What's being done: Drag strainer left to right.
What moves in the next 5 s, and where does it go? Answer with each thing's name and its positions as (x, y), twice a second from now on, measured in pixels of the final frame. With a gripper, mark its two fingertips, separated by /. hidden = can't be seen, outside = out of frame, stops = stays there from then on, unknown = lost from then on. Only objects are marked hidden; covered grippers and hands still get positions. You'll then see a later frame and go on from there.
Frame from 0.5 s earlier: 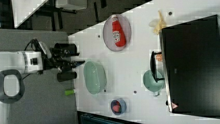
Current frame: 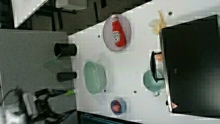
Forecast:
green oval strainer: (95, 78) (95, 78) (95, 78) (95, 78) (95, 78) (95, 78) (95, 78) (95, 78) (99, 77) (104, 75) (111, 72)
black robot gripper: (69, 92)/(76, 110) (69, 88)/(75, 104) (70, 84)/(73, 97) (79, 79)/(82, 90) (92, 72)/(93, 84) (96, 70)/(97, 82) (97, 68)/(99, 81) (96, 68)/(99, 81) (102, 67)/(103, 82) (107, 65)/(108, 80) (114, 63)/(116, 78)

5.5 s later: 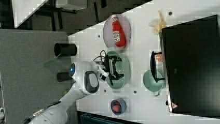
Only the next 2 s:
green oval strainer: (118, 70) (124, 71) (127, 71) (128, 70) (129, 70)
black robot gripper: (122, 60)/(124, 76) (128, 60)/(130, 77) (129, 61)/(133, 77) (127, 62)/(131, 77) (125, 63)/(130, 76)

